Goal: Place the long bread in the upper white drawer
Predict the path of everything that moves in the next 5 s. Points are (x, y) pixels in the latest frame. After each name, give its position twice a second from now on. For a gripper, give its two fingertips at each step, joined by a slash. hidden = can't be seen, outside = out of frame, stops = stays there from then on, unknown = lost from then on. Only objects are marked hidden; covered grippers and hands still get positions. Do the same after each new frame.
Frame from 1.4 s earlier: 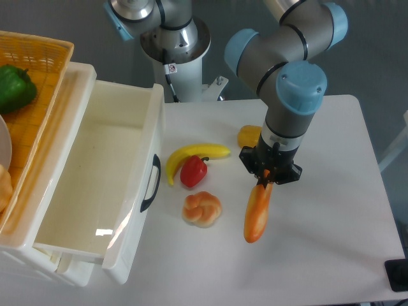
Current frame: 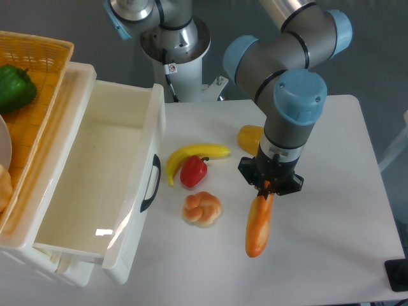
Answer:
long baguette bread: (263, 201) (244, 188) (226, 176) (208, 163) (182, 154) (156, 146) (133, 147) (118, 155) (115, 173) (112, 191) (111, 199)
black two-finger gripper: (261, 193)/(270, 194) (242, 180)/(251, 181) (223, 167)/(232, 169) (205, 154)/(214, 156) (179, 145)/(188, 147) (154, 137)/(163, 139) (130, 138)/(139, 139) (113, 141)/(124, 144) (104, 145)/(123, 153) (96, 150)/(122, 161) (109, 154)/(142, 167)

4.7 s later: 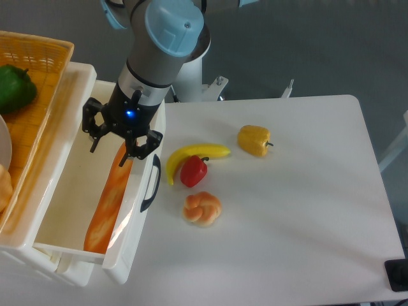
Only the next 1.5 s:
black two-finger gripper: (92, 152)/(122, 165) (123, 156)/(159, 169) (155, 159)/(195, 172) (187, 163)/(232, 175)

